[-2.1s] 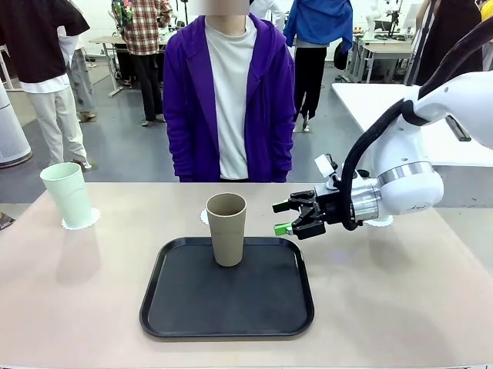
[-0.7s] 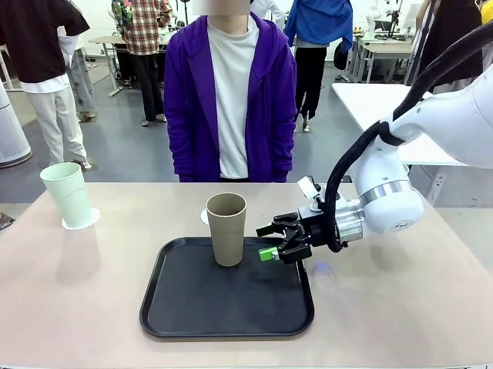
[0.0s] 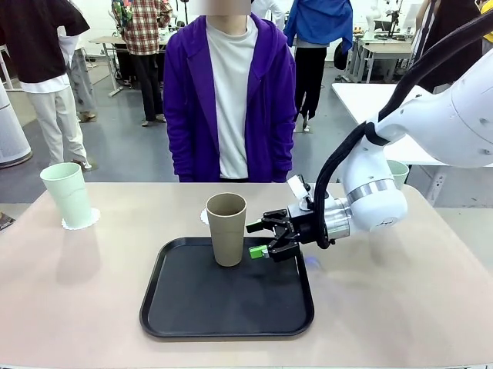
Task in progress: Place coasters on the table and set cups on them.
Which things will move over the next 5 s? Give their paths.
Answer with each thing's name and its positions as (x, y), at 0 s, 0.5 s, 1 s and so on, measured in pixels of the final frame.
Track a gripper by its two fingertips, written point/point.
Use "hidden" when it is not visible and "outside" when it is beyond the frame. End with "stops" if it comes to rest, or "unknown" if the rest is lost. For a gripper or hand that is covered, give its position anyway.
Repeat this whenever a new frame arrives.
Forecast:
brown cup: (226, 228) (226, 228) (225, 228) (224, 228) (223, 228) (221, 228) (219, 227) (220, 215) (220, 183) (215, 141) (213, 140)
robot's right gripper: (247, 231)/(250, 253) (242, 230)/(245, 253) (240, 227)/(243, 249) (233, 226)/(236, 249) (228, 226)/(231, 248) (221, 225)/(225, 247) (215, 235)/(216, 239) (217, 228)/(220, 245) (222, 185)/(220, 201) (216, 145)/(211, 161) (217, 146)/(213, 162)

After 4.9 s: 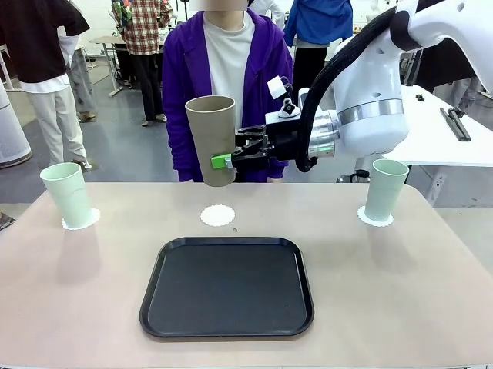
brown cup: (213, 140) (215, 142) (216, 146) (218, 148) (215, 156) (215, 168) (215, 180) (216, 187) stops
robot's right gripper: (216, 146)/(212, 162) (219, 146)/(215, 161) (217, 150)/(215, 164) (220, 152)/(216, 164) (217, 162)/(213, 173) (216, 175)/(213, 186) (216, 184)/(214, 195) (218, 191)/(215, 201) stops

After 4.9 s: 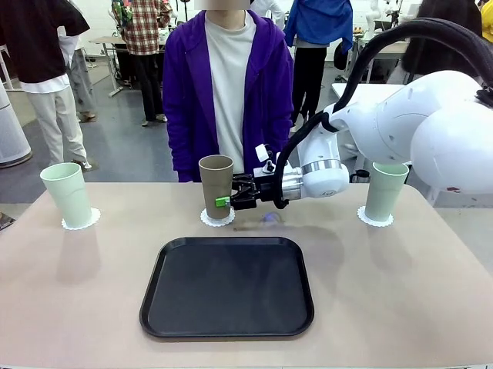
robot's right gripper: (217, 189)/(216, 202) (216, 192)/(215, 204) (217, 191)/(216, 206) (218, 197)/(217, 212) (223, 192)/(222, 207) (241, 193)/(239, 208) (274, 191)/(263, 203) (286, 192)/(265, 201) (280, 169)/(256, 180) stops

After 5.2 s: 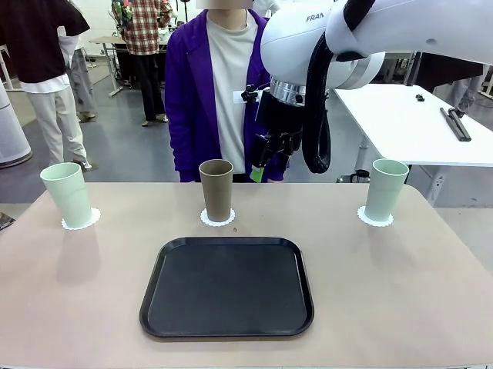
robot's right gripper: (280, 169)/(256, 179) (316, 173)/(289, 178) (421, 194)/(386, 189) (434, 186)/(405, 171) (441, 192)/(438, 164) (452, 222)/(454, 191) stops

